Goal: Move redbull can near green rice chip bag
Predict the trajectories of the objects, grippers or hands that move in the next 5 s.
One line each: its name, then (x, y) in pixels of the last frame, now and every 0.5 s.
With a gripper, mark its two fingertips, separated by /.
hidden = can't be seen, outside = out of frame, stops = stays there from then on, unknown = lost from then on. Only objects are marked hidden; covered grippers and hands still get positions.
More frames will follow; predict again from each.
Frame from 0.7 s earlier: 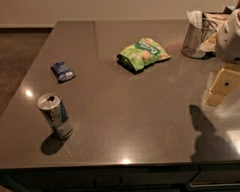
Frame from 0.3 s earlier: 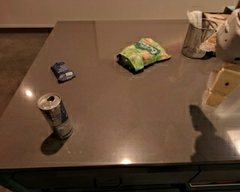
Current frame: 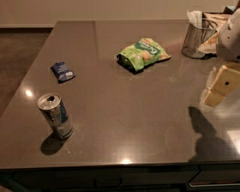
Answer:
Red Bull can: (56, 116) (56, 116) (56, 116) (56, 116) (56, 116) (56, 116) (56, 116) (56, 116) (55, 113) (61, 108) (79, 102)
robot gripper: (204, 109)/(199, 49) (184, 119)/(184, 54) (149, 127)/(156, 60) (106, 132)/(123, 66) (73, 138)/(95, 71) (45, 144)/(72, 75) (37, 142)/(64, 81) (40, 134)/(62, 92) (44, 120)/(59, 99) (51, 109)/(64, 96) (71, 100)/(83, 89)

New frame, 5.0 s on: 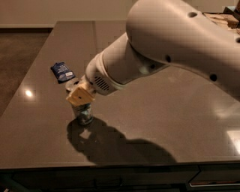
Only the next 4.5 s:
Red Bull can: (79, 102) (92, 95) (104, 88) (112, 83) (115, 75) (122, 67) (129, 61) (135, 59) (138, 61) (140, 63)
robot gripper: (71, 100)/(83, 89) (84, 94)/(96, 83) (97, 87)/(109, 76) (106, 82)/(117, 71) (109, 74)/(120, 64) (116, 66)/(127, 56) (123, 60)/(134, 51) (129, 57)/(139, 48) (133, 58)/(143, 50) (135, 61)/(145, 52)

